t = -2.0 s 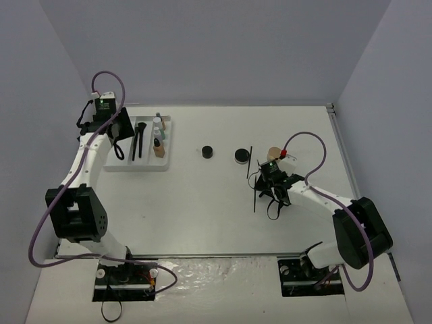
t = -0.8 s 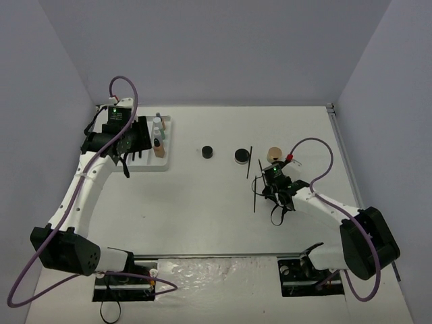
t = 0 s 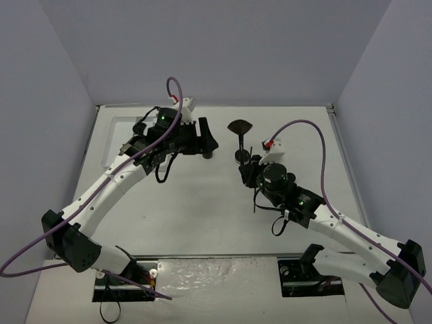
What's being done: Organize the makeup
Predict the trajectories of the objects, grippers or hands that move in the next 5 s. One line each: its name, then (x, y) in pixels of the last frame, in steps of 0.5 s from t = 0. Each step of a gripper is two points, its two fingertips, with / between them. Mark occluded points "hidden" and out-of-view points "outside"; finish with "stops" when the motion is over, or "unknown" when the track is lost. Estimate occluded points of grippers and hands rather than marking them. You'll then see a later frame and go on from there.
black fan brush: (241, 146) (228, 138) (214, 138) (165, 124) (133, 127) (136, 137) (140, 140) (143, 143) stops
robot's left gripper: (204, 146)/(218, 145) (229, 142)/(240, 142) (234, 142)/(236, 142) (169, 124)/(171, 124) (134, 127)/(135, 127) (140, 138)/(141, 138) (142, 139)/(144, 139) (140, 139)/(146, 139) (117, 126)/(131, 122) (112, 145)/(135, 139) (124, 148)/(147, 145)
robot's right gripper: (241, 167)/(242, 167) (229, 160)/(230, 160) (225, 161)/(231, 160) (234, 160)/(258, 157) (248, 158)/(273, 157) (248, 159)/(273, 157) (249, 159)/(273, 157) (249, 158)/(274, 156) (249, 169)/(272, 170) (250, 192)/(266, 193) (253, 191)/(256, 191)

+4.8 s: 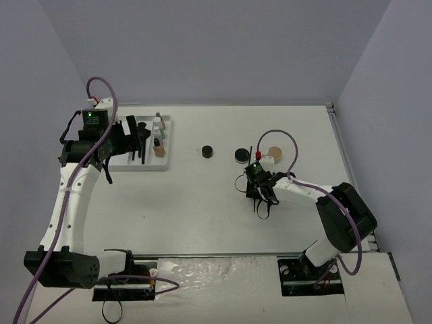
thin black makeup brush: (254, 194) (255, 195) (244, 163) (235, 152) (230, 147) (198, 142) (140, 135) (136, 140) stops
robot's left gripper: (118, 148)/(141, 143) (142, 150)/(165, 148) (194, 155)/(214, 159) (224, 161)/(238, 165) (236, 164)/(236, 164) (211, 157)/(211, 157) (134, 130)/(134, 130) (140, 143)/(140, 143) (137, 143)/(141, 143) (118, 137)/(128, 135) (135, 147)/(150, 146)
robot's right gripper: (252, 194)/(261, 195) (255, 192)/(255, 192) (245, 159)/(245, 159) (235, 146)/(235, 146) (232, 144)/(232, 144) (233, 142)/(248, 144) (249, 146)/(273, 146) (253, 155)/(277, 153) (250, 175)/(272, 174) (252, 184)/(265, 183) (260, 178)/(260, 178)

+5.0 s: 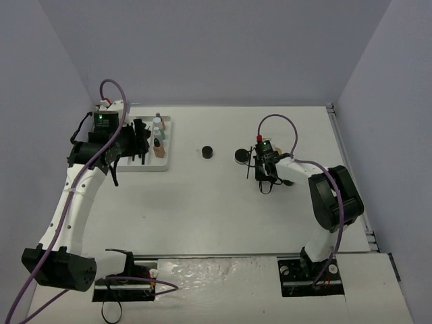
thin black makeup brush: (259, 169) (255, 159) (238, 150) (225, 145) (187, 130) (144, 114) (134, 128) (134, 142) stops
robot's left gripper: (135, 147)/(150, 146) (178, 149)/(192, 149) (216, 144)/(229, 144) (226, 141)/(233, 141) (229, 141)/(229, 141) (150, 110)/(150, 110) (138, 129)/(139, 129) (138, 135)/(143, 135) (121, 128)/(129, 126) (107, 139)/(129, 133) (148, 139)/(169, 137)
robot's right gripper: (260, 178)/(260, 178) (260, 168)/(260, 168) (232, 157)/(232, 157) (226, 152)/(226, 152) (221, 153)/(230, 151) (230, 156)/(251, 154) (239, 158)/(261, 156) (241, 163)/(263, 163) (240, 168)/(256, 170) (249, 169)/(251, 169) (256, 170)/(256, 170)

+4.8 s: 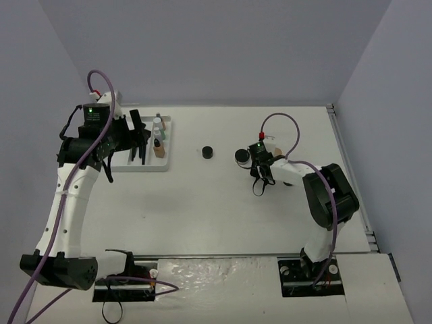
thin black makeup brush: hidden (237, 145) (222, 144) (188, 132) (149, 119) (140, 124) (139, 134) (138, 142) stops
robot's left gripper: (127, 141)/(149, 137) (184, 138)/(203, 137) (216, 138)/(229, 137) (227, 139)/(227, 139) (175, 122)/(175, 122) (141, 129)/(142, 129) (136, 135)/(142, 135) (141, 111)/(162, 112) (198, 137)/(217, 143) (204, 147)/(220, 152) (204, 151)/(217, 155)
robot's right gripper: (256, 172)/(256, 172) (239, 156)/(239, 156) (223, 155)/(223, 155) (220, 154)/(221, 154) (216, 157)/(236, 153) (229, 161)/(251, 157) (238, 158)/(260, 155) (242, 156)/(265, 153) (246, 155)/(269, 153) (249, 157)/(272, 154) (249, 158)/(272, 155)

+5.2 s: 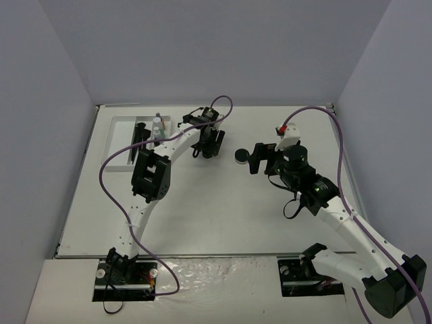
small black jar: (207, 152) (179, 129) (151, 107) (121, 118) (124, 129) hidden hidden (124, 130) stops
small black jar: hidden hidden hidden hidden hidden hidden hidden (288, 180) (288, 180) (288, 180) (263, 178)
robot's left gripper: (205, 152)/(216, 155) (206, 153)/(214, 155) (158, 110)/(167, 110) (116, 125)/(124, 123) (122, 131)/(130, 129) (117, 128)/(133, 125) (149, 106)/(172, 107) (158, 145)/(180, 147) (156, 152)/(179, 156) (156, 155)/(179, 159) (156, 156)/(179, 159)
robot's right gripper: (249, 158)/(272, 155) (249, 158)/(272, 156) (249, 158)/(273, 155) (247, 159)/(270, 156) (244, 162)/(267, 158) (244, 161)/(267, 158) (249, 158)/(273, 157) (255, 165)/(278, 168) (278, 169)/(296, 177) (280, 178)/(291, 183) (264, 180)/(273, 181)

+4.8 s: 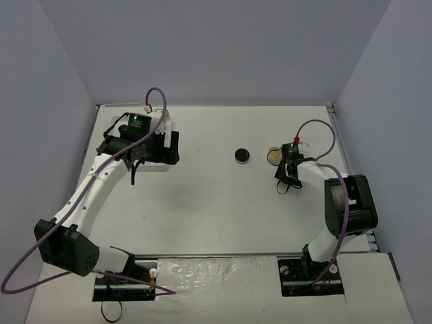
small black jar: (287, 180) (223, 176) (213, 182) (213, 182) (213, 182) (212, 181) (207, 175) (162, 135) (125, 138) stops
robot's left gripper: (156, 155)/(179, 159) (152, 156)/(175, 160) (148, 163)/(171, 166) (165, 166)/(187, 170) (196, 174)/(216, 183) (205, 179)/(221, 186) (212, 183)/(220, 186) (158, 133)/(168, 133) (120, 135)/(128, 133) (121, 140)/(130, 137) (115, 141)/(132, 137)
robot's right gripper: (281, 178)/(289, 182) (219, 174)/(227, 171) (209, 187)/(217, 182) (213, 175)/(233, 164) (260, 165)/(286, 164) (263, 168)/(289, 168) (264, 168)/(290, 168) (262, 166)/(288, 164) (259, 164)/(284, 162) (259, 158)/(283, 158) (238, 147)/(258, 145)

